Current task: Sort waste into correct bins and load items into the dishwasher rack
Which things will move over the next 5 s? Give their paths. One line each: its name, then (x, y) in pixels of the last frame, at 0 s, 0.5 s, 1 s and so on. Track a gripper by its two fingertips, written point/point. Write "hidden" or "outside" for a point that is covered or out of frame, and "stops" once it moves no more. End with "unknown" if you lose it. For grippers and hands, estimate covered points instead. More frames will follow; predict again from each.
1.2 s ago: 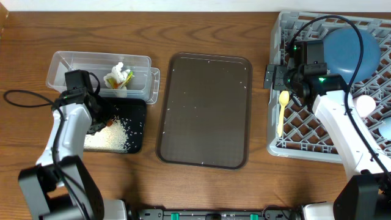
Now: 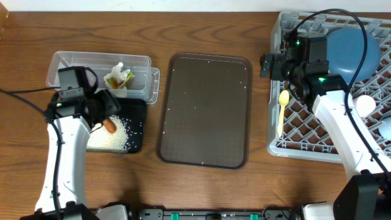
robot's left gripper: (98, 115)/(116, 104) (109, 122)/(131, 115) (97, 121)/(122, 114) (93, 125)/(123, 117) stops
robot's right gripper: (261, 58)/(290, 59) (275, 83)/(304, 85) (297, 83)/(330, 87) (299, 105)/(332, 110) (298, 109)/(332, 114) (297, 112)/(331, 117) (296, 131)/(332, 133) (290, 118)/(324, 117) (288, 122)/(324, 119) (283, 127)/(318, 122) (283, 127)/(318, 122)

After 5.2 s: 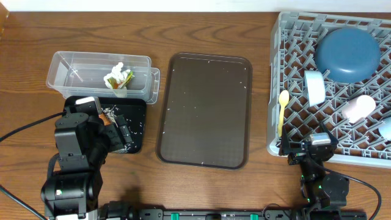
robot's left gripper: (92, 126)/(123, 118) (93, 133)/(124, 124) (96, 134)/(126, 127) (97, 126)/(126, 120) (96, 129)/(125, 122) (101, 128)/(130, 124) (101, 128)/(131, 124) (109, 126)/(139, 125) stops

